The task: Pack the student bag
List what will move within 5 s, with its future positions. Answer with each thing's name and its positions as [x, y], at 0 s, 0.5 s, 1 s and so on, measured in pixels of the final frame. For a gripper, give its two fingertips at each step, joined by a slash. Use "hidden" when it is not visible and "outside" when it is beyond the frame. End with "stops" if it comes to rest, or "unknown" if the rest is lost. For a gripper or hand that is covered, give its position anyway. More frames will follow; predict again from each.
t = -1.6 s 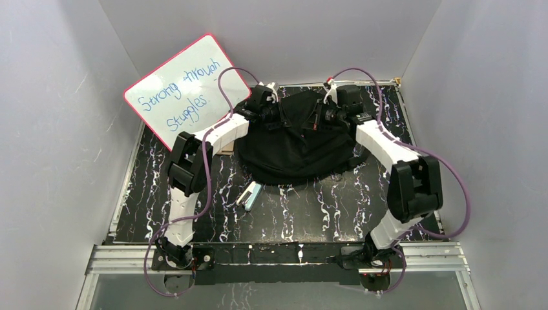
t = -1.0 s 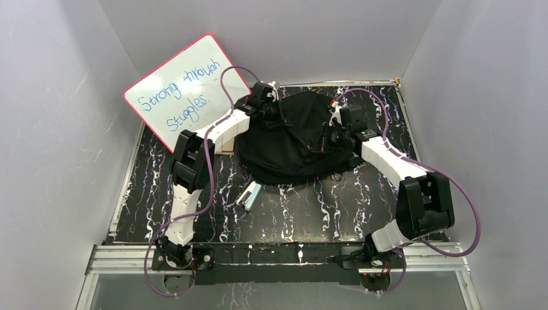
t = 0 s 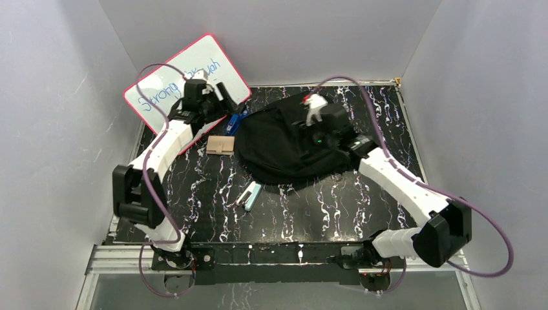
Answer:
black backpack: [297, 139] [297, 139] [297, 139] [297, 139] [298, 137] [302, 134] [294, 129] [287, 125] [263, 132] [264, 138] [297, 148]
left gripper: [242, 108]/[233, 118] [213, 126]/[200, 138] [186, 141]/[168, 155] [175, 141]/[148, 161] [180, 140]/[154, 161] [184, 142]/[158, 162] [192, 149]/[170, 165] [200, 155]/[183, 168] [204, 153]/[188, 166] [205, 152]/[189, 166] [216, 152]/[201, 165]
right gripper: [293, 142]/[300, 155] [256, 151]/[266, 164] [225, 159]/[238, 173] [222, 167]/[232, 176] [226, 172]/[233, 178] [233, 162]/[237, 166] [242, 129]/[245, 132] [250, 96]/[253, 99] [252, 90]/[253, 94] [266, 96]/[268, 100] [327, 135]/[329, 138]

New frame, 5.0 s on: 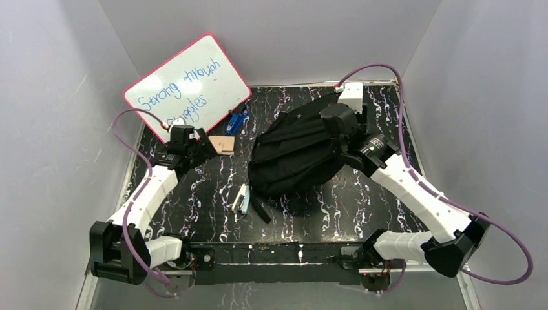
black backpack: [300, 149] [313, 158] [321, 163] [320, 161] [317, 155] [314, 149] [311, 140] [302, 140] stops
left gripper: [217, 152]/[202, 164] [230, 136]/[218, 147] [258, 118]/[248, 128] [288, 112]/[279, 121] [286, 129]/[280, 136] [284, 145]/[280, 151] [299, 163]/[294, 168] [314, 182]/[303, 190] [283, 156]/[275, 166] [263, 140]/[258, 147] [259, 135]/[256, 139]
right gripper: [330, 137]/[333, 140] [323, 137]/[328, 146] [316, 151]/[323, 162] [315, 169]/[321, 180] [322, 161]/[328, 171] [329, 153]/[334, 162] [332, 132]/[337, 139] [335, 117]/[342, 126] [319, 120]/[325, 130] [309, 157]/[315, 166] [316, 164]/[321, 171]

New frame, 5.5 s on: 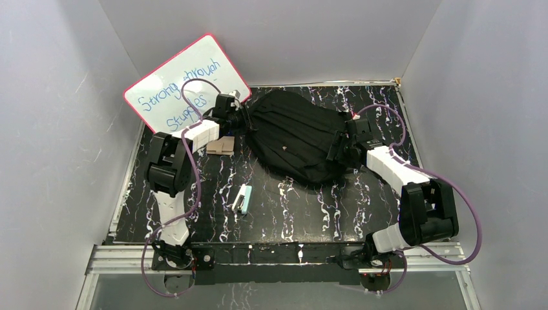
black backpack: [301, 137] [303, 139] [305, 144] stops
left gripper: [258, 129]/[256, 132] [261, 140]/[259, 142] [265, 151]/[263, 153] [259, 155]/[256, 159] [258, 155]/[254, 160] [252, 153]/[248, 160] [256, 155]/[251, 163] [269, 161]/[264, 168] [283, 166]/[277, 174] [286, 170]/[282, 176] [285, 172]/[282, 176]
right gripper: [328, 158]/[330, 162] [332, 146]/[335, 151] [331, 132]/[336, 139] [323, 133]/[329, 139] [318, 136]/[322, 144] [303, 157]/[308, 167] [297, 166]/[303, 176] [302, 159]/[308, 169] [307, 153]/[313, 162] [312, 152]/[317, 160] [312, 155]/[317, 161]

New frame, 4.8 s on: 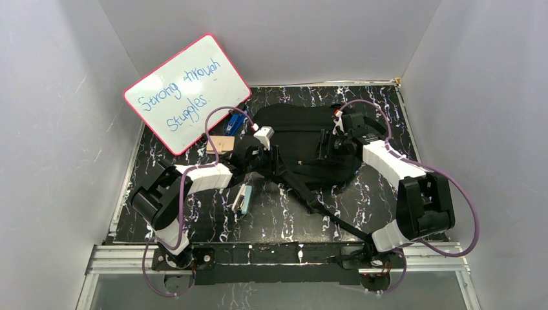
right gripper: [314, 153]/[319, 160] [309, 157]/[314, 162] [307, 159]/[310, 163] [305, 161]/[307, 164] [305, 160]/[306, 163] [311, 157]/[313, 161] [317, 155]/[320, 159] [315, 155]/[320, 160] [307, 159]/[313, 164] [303, 161]/[308, 165] [303, 160]/[306, 163]

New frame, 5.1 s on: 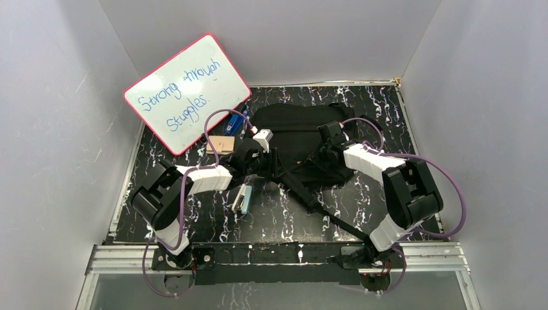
left gripper: [284, 174]/[282, 176] [284, 174]/[282, 176] [284, 174]/[282, 176] [279, 168]/[275, 174] [267, 162]/[260, 170] [229, 154]/[217, 164] [217, 147]/[206, 158] [226, 143]/[216, 154] [223, 141]/[217, 152] [218, 147]/[216, 152] [216, 148]/[215, 152]
right gripper: [304, 160]/[306, 163] [310, 160]/[312, 163] [335, 162]/[337, 165] [342, 157]/[346, 162] [342, 152]/[348, 159] [326, 151]/[334, 159] [313, 151]/[320, 158] [312, 150]/[318, 157] stops

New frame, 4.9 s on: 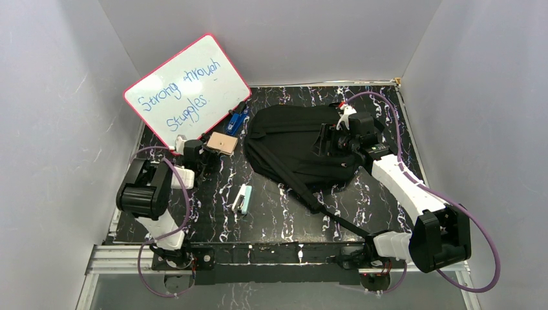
tan wallet: [223, 144] [231, 147] [242, 146] [267, 140] [289, 143] [291, 140] [337, 138] [370, 142] [371, 144] [368, 146] [365, 149]
left gripper: [215, 147]/[214, 152] [224, 150]/[224, 153] [236, 149]/[235, 151] [257, 141]/[257, 145] [278, 143]/[278, 146] [279, 141]/[278, 145] [289, 147]/[281, 152] [305, 155]/[291, 163] [311, 170]/[299, 172] [312, 172]/[303, 173] [312, 171]/[308, 172]
right gripper: [312, 148]/[317, 156] [303, 145]/[309, 153] [295, 143]/[301, 150] [291, 143]/[295, 149] [292, 141]/[295, 147] [296, 140]/[297, 143] [338, 141]/[340, 144] [368, 147]/[371, 149] [370, 149]/[374, 151] [368, 150]/[371, 153] [365, 152]/[368, 155]

